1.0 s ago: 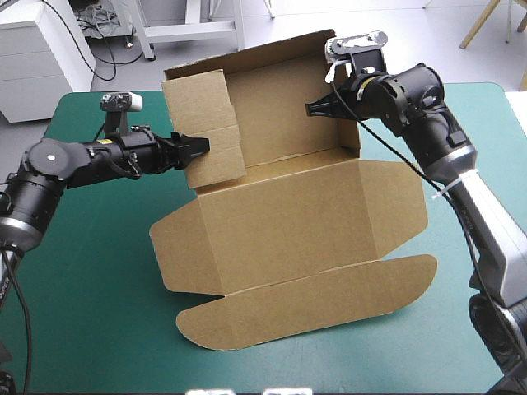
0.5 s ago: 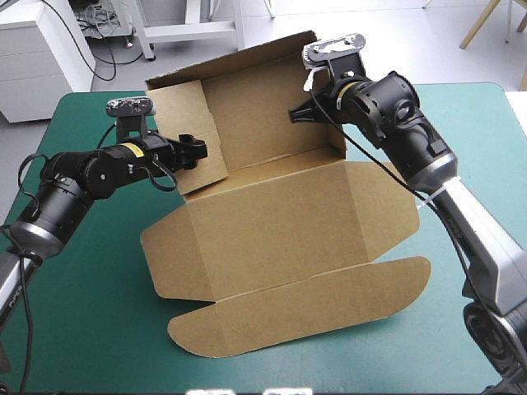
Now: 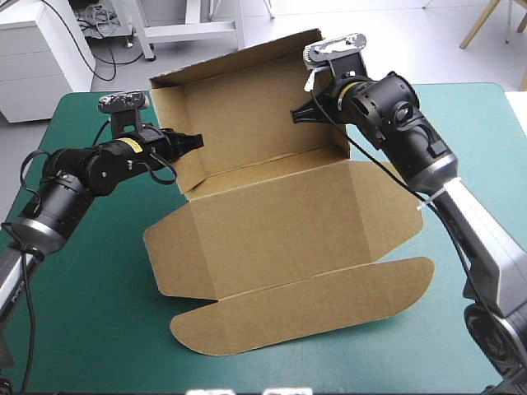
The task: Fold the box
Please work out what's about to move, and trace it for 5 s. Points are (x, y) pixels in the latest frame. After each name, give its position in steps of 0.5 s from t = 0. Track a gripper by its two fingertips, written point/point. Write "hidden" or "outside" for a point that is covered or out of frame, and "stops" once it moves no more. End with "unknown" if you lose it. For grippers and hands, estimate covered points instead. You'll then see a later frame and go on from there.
brown cardboard box: (280, 210) (282, 240) (283, 266) (282, 276) (284, 275) (287, 271) (291, 268) (292, 266) (292, 266) (308, 257) (360, 228)
left gripper: (188, 142)/(193, 147) (197, 158)/(205, 161) (205, 177)/(214, 179) (209, 190)/(217, 192) (210, 180)/(218, 184) (211, 159)/(219, 165) (212, 137)/(220, 146) (197, 140)/(204, 152) (164, 171)/(167, 186) (139, 193)/(141, 211) (137, 195)/(139, 213)
right gripper: (319, 107)/(328, 105) (332, 134)/(341, 132) (340, 162)/(349, 162) (342, 181)/(351, 180) (340, 177)/(349, 176) (337, 165)/(346, 164) (333, 153)/(342, 152) (328, 154)/(337, 153) (322, 170)/(331, 168) (338, 175)/(347, 174) (407, 154)/(416, 153)

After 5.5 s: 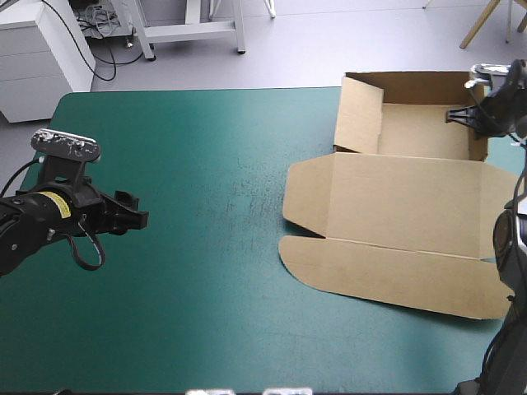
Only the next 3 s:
brown cardboard box: (410, 200) (468, 207) (474, 210) stops
left gripper: (135, 197)/(137, 216) (132, 197)/(135, 216) (130, 196)/(133, 214) (110, 191)/(112, 207) (94, 223)/(103, 252) (80, 261)/(95, 304) (66, 299)/(88, 357)
right gripper: (473, 134)/(482, 134) (525, 150)/(525, 151) outside (524, 122)/(525, 119) (494, 182)/(503, 162) (460, 251)/(476, 211) (426, 320)/(449, 259)

